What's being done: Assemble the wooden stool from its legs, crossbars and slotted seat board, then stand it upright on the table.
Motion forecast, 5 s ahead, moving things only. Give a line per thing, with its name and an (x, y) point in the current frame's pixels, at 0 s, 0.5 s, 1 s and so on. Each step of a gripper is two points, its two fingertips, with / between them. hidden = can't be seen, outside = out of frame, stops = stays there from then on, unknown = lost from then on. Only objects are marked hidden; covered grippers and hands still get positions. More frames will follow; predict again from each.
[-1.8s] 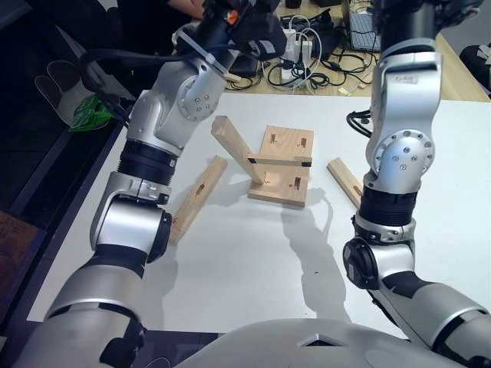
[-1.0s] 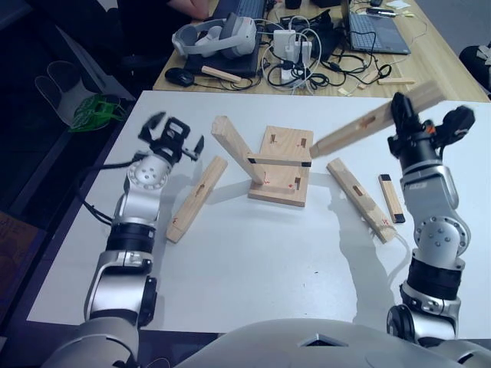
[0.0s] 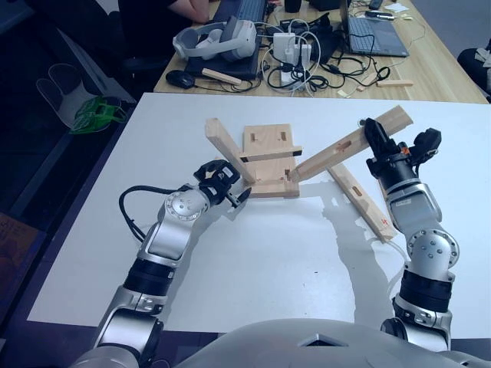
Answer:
slotted wooden seat board: (271, 160) (252, 162) (252, 162) (250, 163) (253, 162) (251, 160) (248, 159) (248, 161) (249, 164) (250, 167) (256, 175)
wooden stool leg: (229, 150) (243, 157) (240, 153) (244, 156) (243, 157) (239, 154) (235, 151) (236, 151) (241, 154) (247, 157) (259, 168)
black-tipped wooden crossbar: (271, 154) (274, 149) (272, 146) (274, 148) (273, 147) (271, 146) (268, 144) (268, 143) (271, 143) (274, 143) (283, 151)
wooden stool leg: (352, 144) (345, 129) (322, 128) (316, 128) (315, 131) (311, 128) (307, 125) (306, 125) (306, 126) (306, 127) (313, 135)
left gripper: (224, 161)/(251, 188) (232, 165)/(260, 192) (228, 157)/(255, 184) (240, 166)/(268, 195) (237, 163)/(264, 192) (237, 161)/(265, 188) (236, 159)/(265, 185) (236, 154)/(268, 180) (235, 147)/(271, 173) (235, 141)/(275, 167) (246, 151)/(280, 179)
right gripper: (368, 118)/(377, 124) (360, 102)/(369, 108) (332, 100)/(342, 106) (325, 101)/(335, 106) (315, 110)/(326, 112) (311, 109)/(322, 108) (306, 107)/(317, 104) (303, 108)/(314, 104) (301, 111)/(313, 106) (300, 114)/(311, 109) (307, 124)/(319, 118)

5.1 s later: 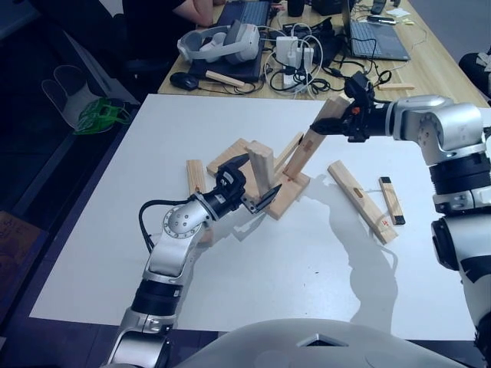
slotted wooden seat board: (258, 177) (263, 176) (262, 175) (262, 174) (260, 174) (257, 175) (252, 178) (247, 177) stops
wooden stool leg: (263, 171) (272, 173) (270, 169) (272, 172) (275, 175) (276, 176) (279, 179) (272, 177) (264, 179) stops
black-tipped wooden crossbar: (286, 154) (295, 159) (292, 153) (293, 154) (294, 155) (292, 155) (291, 155) (285, 152) (280, 154) stops
wooden stool leg: (315, 138) (329, 142) (323, 134) (321, 134) (317, 133) (310, 133) (303, 129) (299, 125) (297, 128) stops
left gripper: (250, 155)/(282, 184) (257, 156)/(285, 186) (259, 155)/(288, 186) (267, 163)/(301, 197) (272, 164)/(301, 202) (272, 165)/(301, 203) (273, 163)/(300, 200) (267, 148)/(292, 183) (269, 148)/(293, 187) (265, 141)/(293, 178) (262, 135)/(293, 168)
right gripper: (310, 127)/(321, 121) (328, 130)/(339, 125) (319, 120)/(331, 117) (317, 120)/(329, 115) (311, 120)/(323, 115) (301, 123)/(314, 114) (296, 126)/(316, 106) (295, 99)/(320, 82) (272, 140)/(283, 134) (284, 79)/(290, 77) (300, 10)/(306, 8)

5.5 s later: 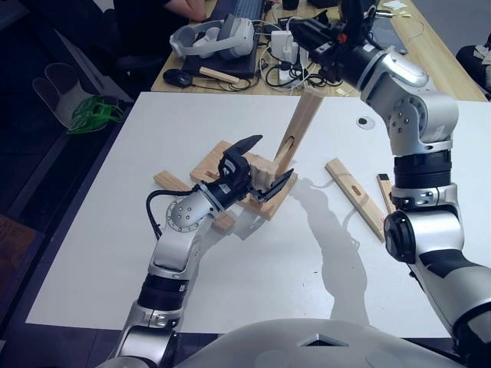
slotted wooden seat board: (244, 179) (244, 179) (245, 180) (248, 177) (251, 175) (255, 172) (276, 168) (302, 188) (316, 192) stops
wooden stool leg: (262, 179) (262, 179) (263, 181) (264, 177) (265, 174) (266, 170) (319, 154) (371, 142) (368, 123) (340, 111) (335, 114)
black-tipped wooden crossbar: (279, 155) (280, 154) (280, 156) (283, 154) (286, 151) (288, 149) (319, 136) (342, 132) (333, 127) (310, 125) (307, 127)
wooden stool leg: (298, 130) (297, 130) (298, 132) (302, 132) (307, 133) (311, 133) (324, 114) (319, 109) (301, 114) (277, 124) (275, 127)
wooden stool leg marked 4: (358, 200) (358, 200) (358, 200) hidden hidden hidden (358, 200) (368, 199) stops
left gripper: (262, 136)/(294, 168) (262, 135)/(294, 167) (265, 133)/(296, 167) (203, 97)/(244, 116) (141, 62)/(192, 64) (78, 26)/(140, 12) (100, 35)/(160, 26) (116, 46)/(175, 42) (130, 47)/(186, 46) (134, 54)/(190, 55) (151, 96)/(206, 96)
right gripper: (289, 25)/(295, 21) (275, 78)/(281, 74) (258, 148)/(263, 144) (228, 158)/(231, 153) (197, 167)/(199, 162) (167, 177)/(167, 171) (248, 151)/(251, 146) (319, 117)/(323, 112) (307, 90)/(312, 85) (308, 95)/(315, 88) (406, 205)/(424, 196)

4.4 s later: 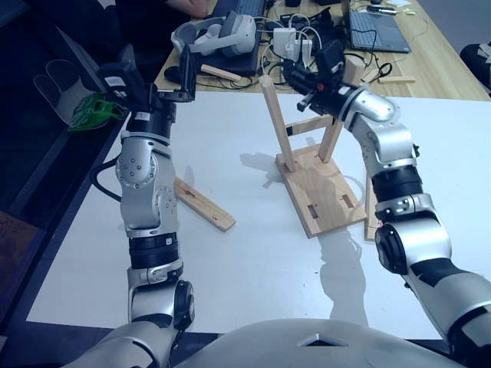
black-tipped wooden crossbar: hidden (389, 199) (389, 199) (389, 199) (397, 197) (378, 170) (323, 105) (284, 89) (275, 98) (265, 97) (222, 103)
left gripper: (130, 44)/(186, 44) (151, 95)/(206, 95) (153, 101)/(206, 98) (154, 93)/(206, 89) (148, 93)/(200, 88) (166, 89)/(214, 84) (224, 78)/(265, 76) (247, 74)/(280, 69) (252, 74)/(274, 69) (244, 71)/(259, 69) (204, 76)/(216, 77)
right gripper: (282, 69)/(287, 62) (409, 199)/(425, 191) (394, 228)/(421, 218) (381, 215)/(409, 204) (394, 212)/(412, 205) (381, 190)/(395, 182) (332, 136)/(348, 123) (300, 123)/(315, 106) (293, 130)/(307, 113) (299, 137)/(314, 117) (308, 150)/(327, 125)

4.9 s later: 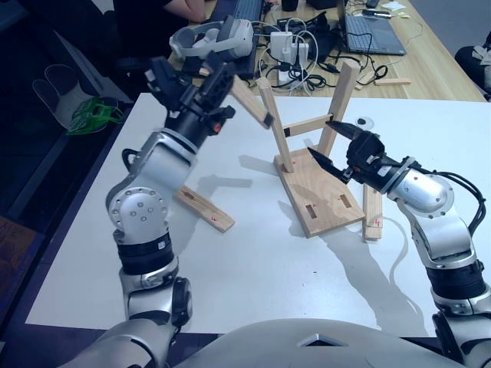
wooden stool leg marked 3: (195, 201) (195, 201) (199, 199) (209, 197) (203, 199) (207, 199) (206, 196) (205, 194) (204, 190) stops
black-tipped wooden crossbar: (239, 91) (157, 150) (156, 170) (189, 159) (153, 146) (186, 185) (202, 181) (218, 177) (224, 170) (217, 157) (207, 152)
left gripper: (220, 63)/(232, 64) (141, 127)/(152, 130) (139, 152)/(149, 154) (175, 143)/(185, 142) (137, 133)/(147, 129) (178, 168)/(189, 167) (194, 164)/(204, 163) (210, 160)/(219, 159) (215, 154)/(224, 153) (209, 141)/(217, 139) (196, 136)/(205, 134)
right gripper: (308, 147)/(326, 122) (311, 160)/(330, 138) (311, 165)/(329, 145) (309, 166)/(327, 146) (308, 166)/(326, 146) (310, 169)/(328, 151) (308, 169)/(326, 151) (305, 169)/(323, 151) (302, 167)/(320, 149) (297, 164)/(314, 146) (295, 162)/(312, 144)

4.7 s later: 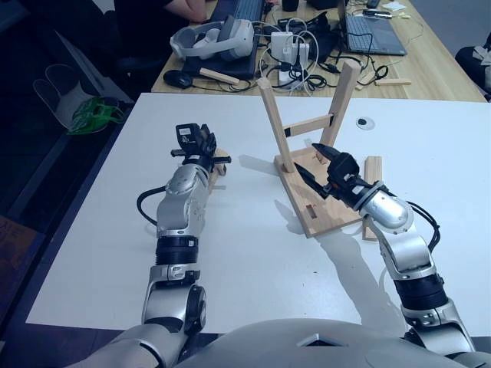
wooden stool leg marked 3: (205, 186) (206, 187) (207, 188) (208, 188) (207, 186) (205, 186) (199, 186) (190, 186) (190, 184) stops
black-tipped wooden crossbar: (213, 150) (202, 154) (191, 157) (186, 160) (186, 161) (182, 161) (179, 162) (176, 163) (181, 157) stops
left gripper: (205, 134)/(213, 133) (190, 137)/(199, 135) (176, 139)/(185, 137) (170, 142)/(179, 140) (171, 144)/(179, 142) (165, 145)/(174, 143) (164, 146)/(173, 144) (165, 148)/(174, 146) (172, 142)/(181, 141) (174, 156)/(185, 155) (173, 135)/(185, 134)
right gripper: (294, 162)/(311, 144) (295, 161)/(313, 144) (297, 161)/(314, 144) (296, 162)/(314, 145) (294, 166)/(313, 149) (295, 168)/(313, 151) stops

